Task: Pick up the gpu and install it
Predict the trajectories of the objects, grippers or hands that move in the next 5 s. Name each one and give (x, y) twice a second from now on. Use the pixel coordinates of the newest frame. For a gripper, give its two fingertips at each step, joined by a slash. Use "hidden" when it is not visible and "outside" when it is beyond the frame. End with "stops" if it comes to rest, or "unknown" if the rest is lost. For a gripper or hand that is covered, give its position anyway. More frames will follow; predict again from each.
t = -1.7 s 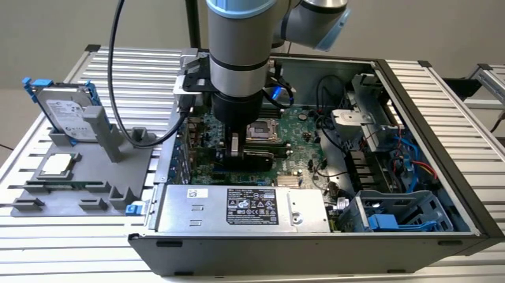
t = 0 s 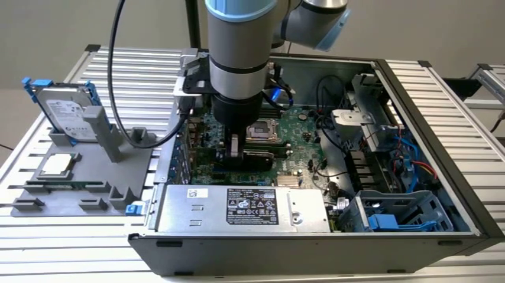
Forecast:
gripper: (235, 139)/(234, 176) (235, 135)/(234, 172) (235, 129)/(234, 166) (235, 149)/(235, 149) stops

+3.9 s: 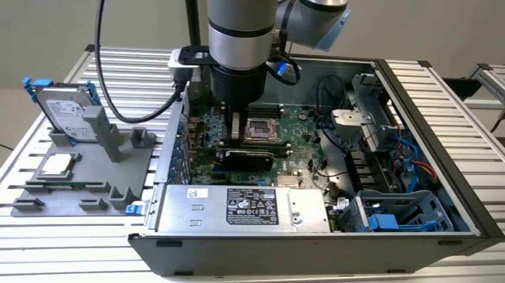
gripper: (235, 146)/(235, 146) (235, 146)/(235, 146) (234, 146)/(234, 146) (228, 145)/(228, 145) (222, 143)/(222, 143) (217, 141)/(217, 141) (211, 140)/(211, 140) (203, 140)/(203, 140) (198, 139)/(198, 139) (194, 138)/(194, 138) (191, 138)/(191, 138)

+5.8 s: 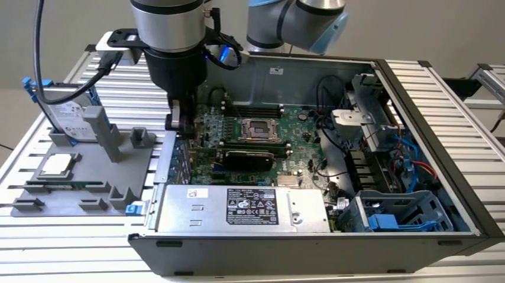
gripper: (190, 138)/(190, 138) (190, 139)/(190, 139) (190, 140)/(190, 140) (189, 135)/(189, 135) (191, 133)/(191, 133) (194, 133)/(194, 133) (200, 134)/(200, 134) (211, 134)/(211, 134) (222, 134)/(222, 134) (230, 135)/(230, 135) (238, 135)/(238, 135)

